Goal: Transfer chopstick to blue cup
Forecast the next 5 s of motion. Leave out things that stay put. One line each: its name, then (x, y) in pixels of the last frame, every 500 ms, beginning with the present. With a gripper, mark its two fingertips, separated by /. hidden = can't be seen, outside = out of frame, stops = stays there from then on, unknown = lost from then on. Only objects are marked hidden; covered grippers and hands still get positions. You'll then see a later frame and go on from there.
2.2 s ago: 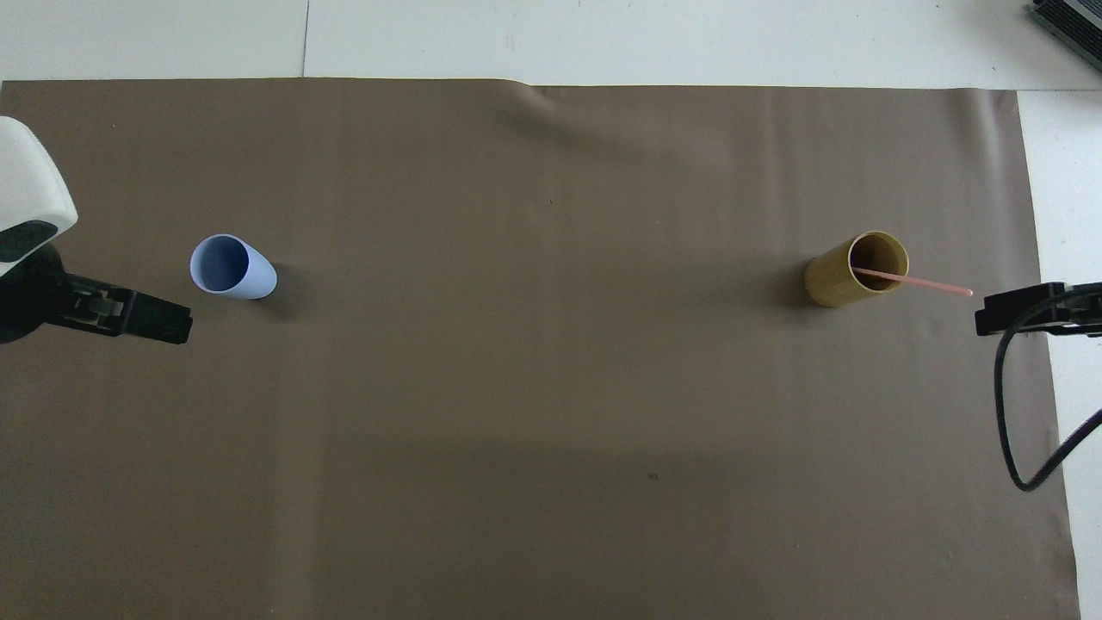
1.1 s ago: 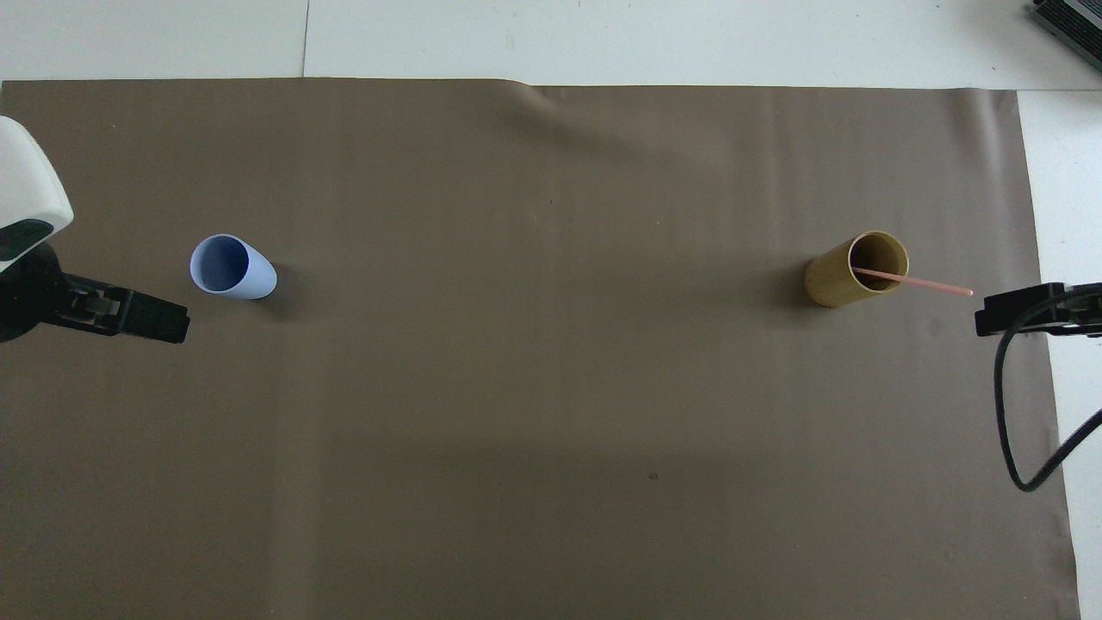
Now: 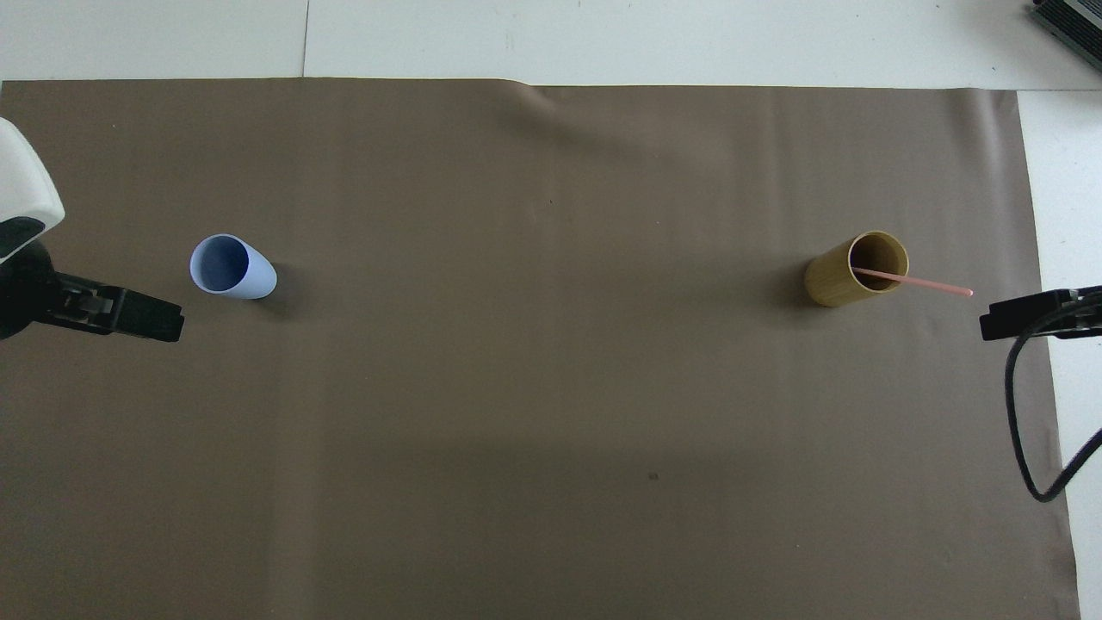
blue cup: (232, 267) (232, 267) (232, 267) (232, 267) (232, 267) (232, 267) (232, 267) (232, 267) (236, 268) (318, 284) (373, 299)
pink chopstick: (901, 279) (901, 279) (901, 279) (901, 279) (901, 279) (901, 279) (901, 279) (901, 280) (901, 285) (919, 288) (958, 299)
robot's left gripper: (171, 326)/(64, 309) (169, 325)/(62, 309) (147, 271)/(41, 259) (159, 239)/(71, 238) (196, 242)/(123, 244) (216, 252)/(151, 257) (231, 268)/(167, 272) (217, 271)/(195, 272) (212, 269)/(209, 269) (297, 278)/(294, 278) (368, 307)/(365, 307)
robot's right gripper: (1091, 322)/(990, 327) (1100, 320)/(1000, 330) (1100, 316)/(1005, 339) outside/(1038, 358) (1055, 268)/(1001, 341) (970, 259)/(929, 323) (976, 278)/(947, 333) (964, 294)/(951, 320) (959, 306)/(957, 310) (992, 311)/(990, 315) (1065, 329)/(1062, 334)

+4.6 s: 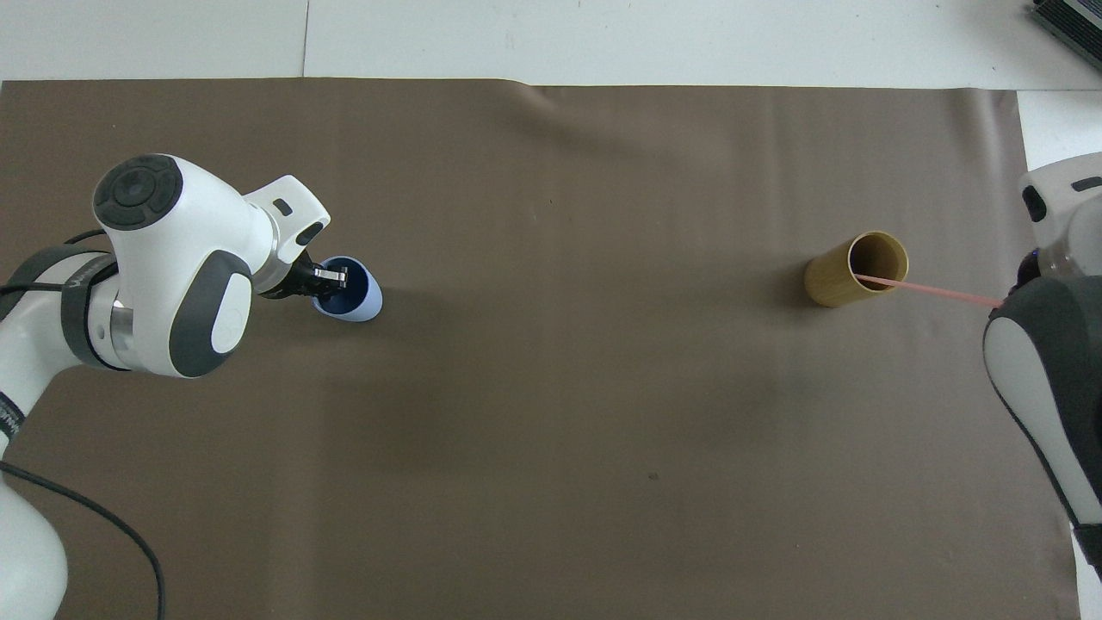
blue cup: (348, 289) (395, 307) (480, 336) (527, 359) (525, 369) stops
pink chopstick: (926, 289) (973, 307) (1028, 334) (1024, 353) (950, 374) (861, 397) (771, 418) (667, 414) (569, 398) (522, 391) (525, 389)
robot's left gripper: (319, 288)/(316, 288) (390, 314)/(387, 315) (455, 340)/(451, 340) (504, 364)/(501, 364) (516, 363)/(492, 367) (518, 350)/(448, 362) (337, 297)/(249, 297) (219, 288)/(116, 277) (211, 302)/(106, 285) (202, 298)/(96, 280) (204, 293)/(100, 278)
robot's right gripper: (1004, 314)/(1002, 318) (1091, 337)/(1088, 342) outside outside (1030, 429)/(1025, 433) (928, 456)/(922, 458) (802, 493)/(796, 493) (679, 465)/(674, 462) (548, 431)/(543, 427) (505, 427)/(501, 423) (512, 416)/(508, 412)

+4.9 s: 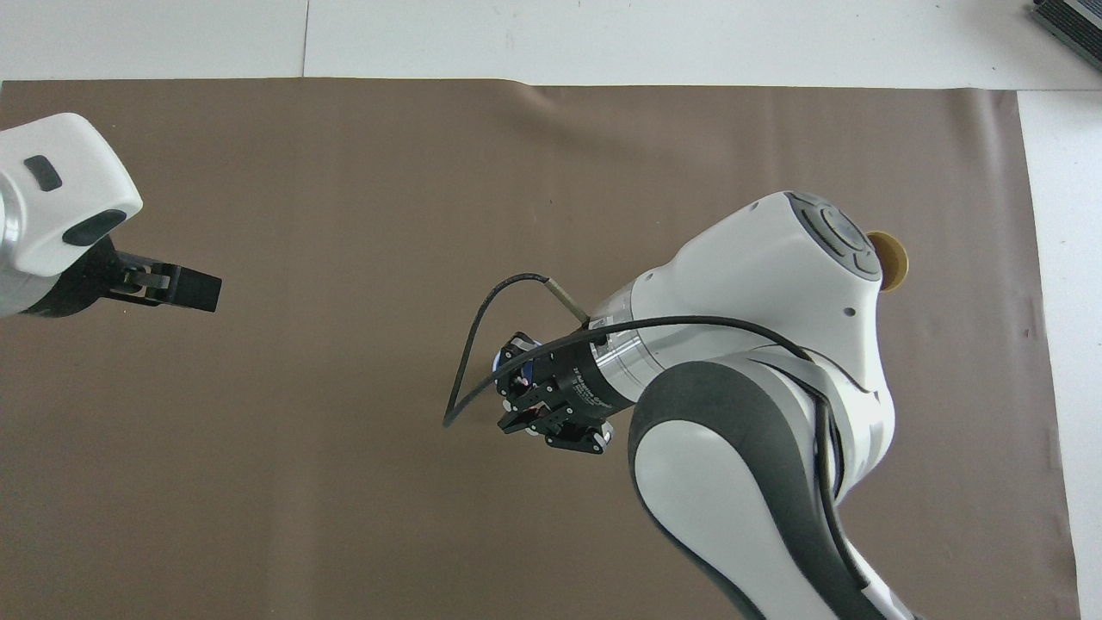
pink chopstick: (525, 389) (520, 388) (512, 396) stops
robot's left gripper: (204, 294)/(100, 278) (182, 290)/(81, 282) (186, 293)/(84, 285) (190, 294)/(87, 285) (188, 294)/(86, 286) (188, 294)/(86, 286) (188, 294)/(86, 286) (184, 306)/(82, 299) stops
robot's right gripper: (512, 419)/(508, 415) (505, 409)/(502, 405) (521, 424)/(487, 387) (601, 384)/(534, 344) (723, 304)/(644, 292) (883, 275)/(792, 263) (1012, 287)/(911, 268) outside/(1000, 292) (1083, 316)/(981, 301) (1079, 321)/(978, 312) (1085, 323)/(983, 313)

